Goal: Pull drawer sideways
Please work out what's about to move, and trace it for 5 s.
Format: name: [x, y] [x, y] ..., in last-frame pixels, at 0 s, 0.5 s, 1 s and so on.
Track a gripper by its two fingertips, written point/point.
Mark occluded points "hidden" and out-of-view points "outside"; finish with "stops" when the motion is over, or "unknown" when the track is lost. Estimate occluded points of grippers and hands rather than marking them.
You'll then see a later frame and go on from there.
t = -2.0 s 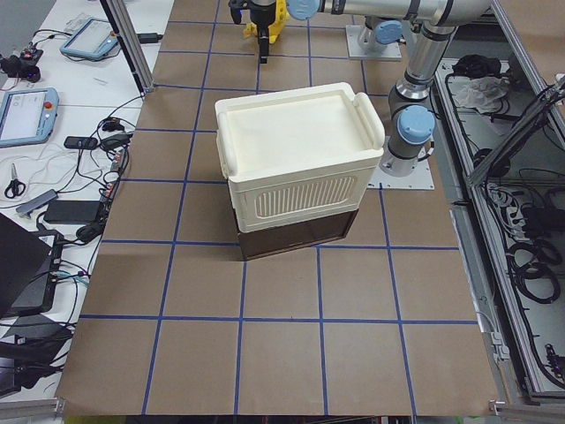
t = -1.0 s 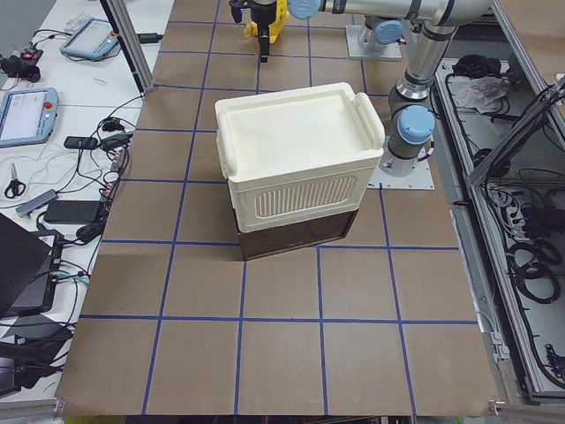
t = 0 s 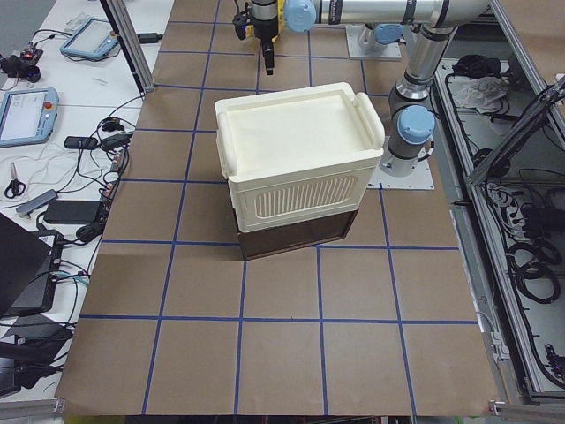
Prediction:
black gripper: [269, 75]/[270, 70] [274, 95]/[274, 89] [277, 110]/[277, 105] [278, 118]/[278, 112] [278, 125]/[278, 120] [278, 130]/[278, 125] [277, 134]/[277, 128] [276, 137]/[276, 131] stops

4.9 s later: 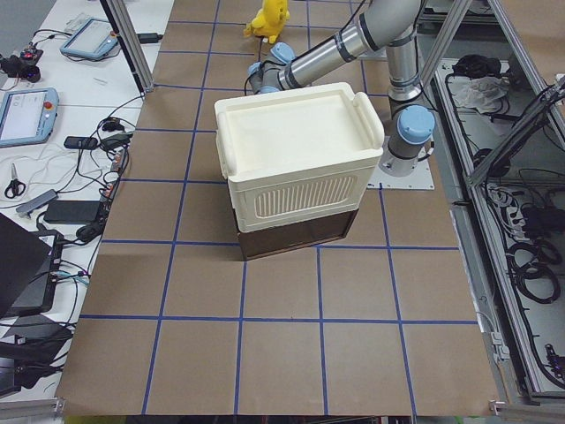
black gripper: [275, 139]/[275, 133] [275, 135]/[275, 130] [275, 132]/[275, 126] [276, 129]/[276, 123] [276, 126]/[276, 121] [277, 124]/[277, 118] [277, 121]/[277, 116] [278, 118]/[278, 112] [278, 115]/[278, 110] stops

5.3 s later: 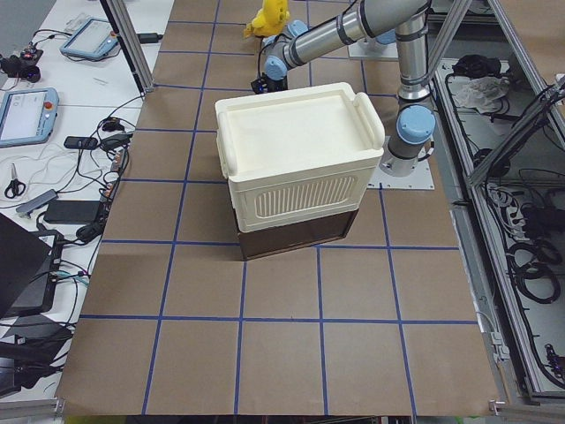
black gripper: [280, 113]/[280, 108] [284, 95]/[284, 90] [288, 77]/[288, 72] [292, 59]/[292, 54] [282, 59]/[282, 55] [271, 61]/[272, 57] [262, 63]/[263, 58] stops

